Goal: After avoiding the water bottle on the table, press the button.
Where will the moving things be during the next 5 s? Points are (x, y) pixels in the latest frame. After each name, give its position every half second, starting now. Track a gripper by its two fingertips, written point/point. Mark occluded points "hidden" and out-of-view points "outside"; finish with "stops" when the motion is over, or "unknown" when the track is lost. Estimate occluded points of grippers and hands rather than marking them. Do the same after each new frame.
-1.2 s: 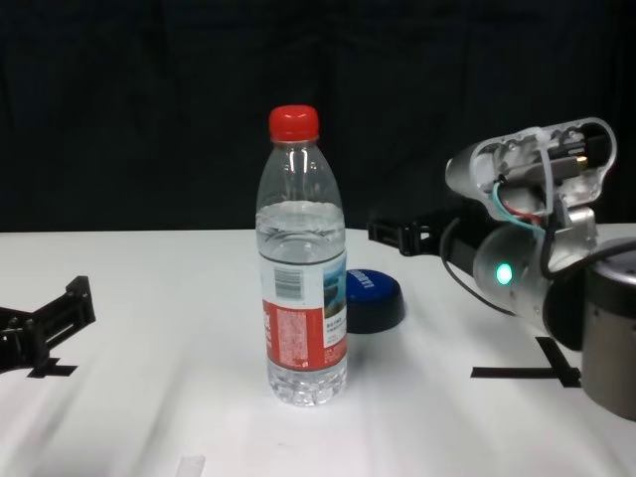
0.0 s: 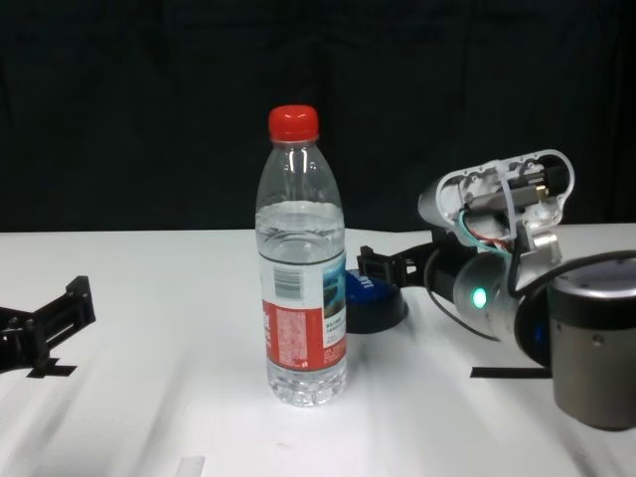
robot's right gripper: (359, 239)/(427, 224) (360, 252)/(428, 237) (359, 262)/(426, 247) (362, 254)/(430, 240) (372, 224)/(442, 213) (391, 199)/(465, 190) (412, 189)/(489, 180) (431, 188)/(511, 181) (452, 196)/(535, 189) (465, 211)/(552, 204) (468, 232)/(557, 223)

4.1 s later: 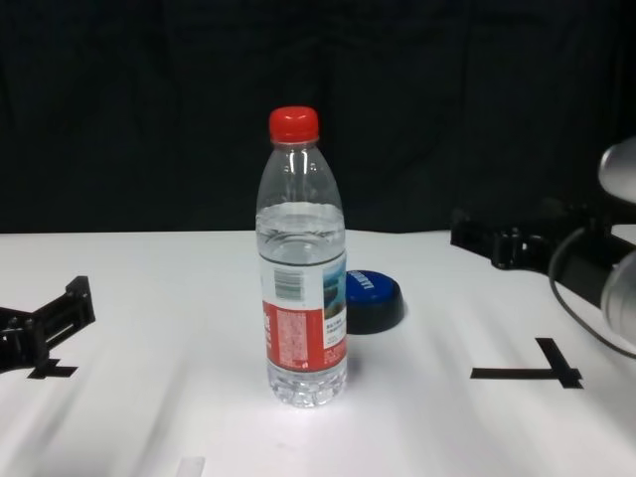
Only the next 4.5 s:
robot's right gripper: (455, 198)/(539, 191) (468, 216)/(555, 208) (465, 235)/(554, 226) (440, 249)/(529, 237) (427, 261)/(515, 248) (430, 270)/(518, 258) (434, 275)/(522, 264) stops

